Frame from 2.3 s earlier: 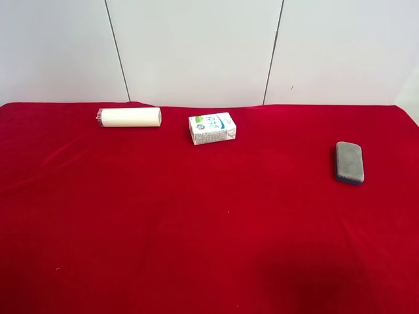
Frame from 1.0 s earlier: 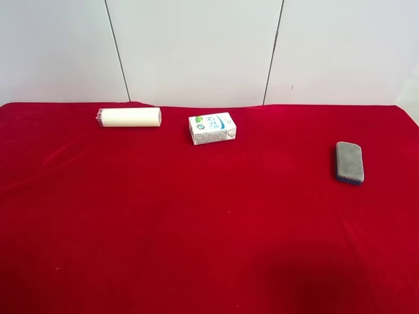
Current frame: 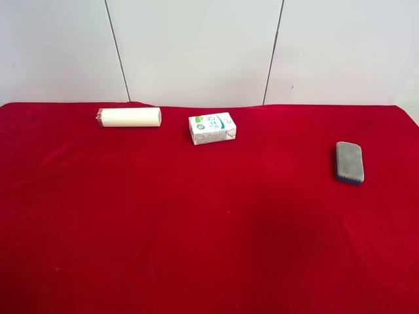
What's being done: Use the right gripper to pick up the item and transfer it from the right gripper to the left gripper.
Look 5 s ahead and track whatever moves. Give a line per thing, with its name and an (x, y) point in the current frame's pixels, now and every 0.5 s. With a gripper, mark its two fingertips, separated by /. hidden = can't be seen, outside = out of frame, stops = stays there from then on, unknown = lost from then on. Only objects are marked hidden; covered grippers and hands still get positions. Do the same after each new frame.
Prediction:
grey and blue board eraser: (350, 163) (350, 163) (350, 163) (350, 163) (350, 163) (350, 163) (350, 163) (350, 163) (350, 163) (334, 144) (288, 102)
right gripper: outside (378, 134)/(418, 144) (348, 170)/(402, 177) (336, 170)/(388, 177) (324, 171)/(374, 177) (326, 172)/(376, 179) (331, 173)/(379, 180) (335, 170)/(368, 176) (337, 169)/(364, 174) (322, 149)/(349, 154) (277, 115)/(302, 112)

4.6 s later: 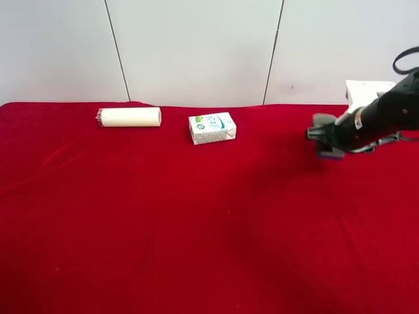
grey and blue board eraser: (328, 136) (272, 90) (212, 80) (159, 78) (132, 68) (129, 65) (129, 66) (130, 66) (131, 63) (133, 62) (139, 60)
left gripper: outside outside outside outside outside outside (73, 88)/(33, 110) (104, 62)/(76, 90) (149, 34)/(120, 64) (171, 36)/(143, 58) (156, 41)/(145, 50)
right gripper: (316, 141)/(343, 145) (262, 107)/(286, 101) (211, 106)/(231, 88) (166, 109)/(184, 88) (142, 104)/(163, 81) (139, 103)/(160, 80) (140, 104)/(161, 80) (141, 103)/(162, 80) (142, 100)/(163, 78) stops

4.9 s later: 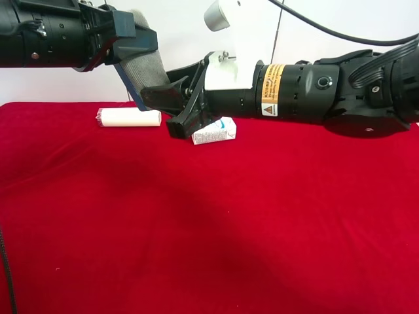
right gripper: (142, 97)/(164, 77) (144, 96)/(165, 76) (183, 56)/(198, 45) (229, 17)/(239, 13) (364, 82)/(372, 78) outside outside outside outside outside outside

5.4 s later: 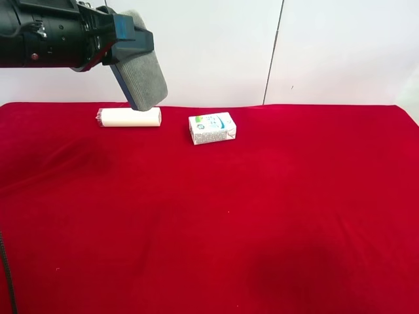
grey and blue board eraser: (136, 60) (136, 66) (136, 72) (130, 97) (146, 122) (143, 134) (139, 139) (137, 146) (136, 151) (133, 153) (131, 155)
left gripper: (153, 41)/(141, 51) (153, 47)/(140, 56) (152, 53)/(140, 62) (144, 81)/(133, 86) (158, 107)/(147, 110) (155, 119)/(144, 121) (151, 125)/(140, 125) (160, 127)/(136, 125) (161, 113)/(133, 111) (152, 90)/(132, 90) (143, 66)/(131, 69)

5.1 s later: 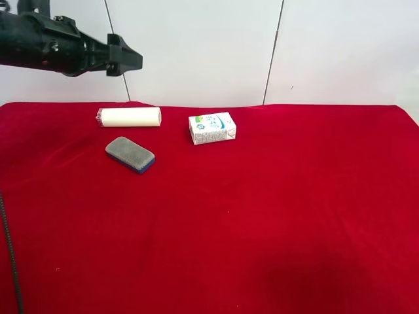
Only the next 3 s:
left gripper: (142, 62)/(131, 66) (118, 91)/(107, 94) (53, 152)/(44, 153) outside outside outside outside

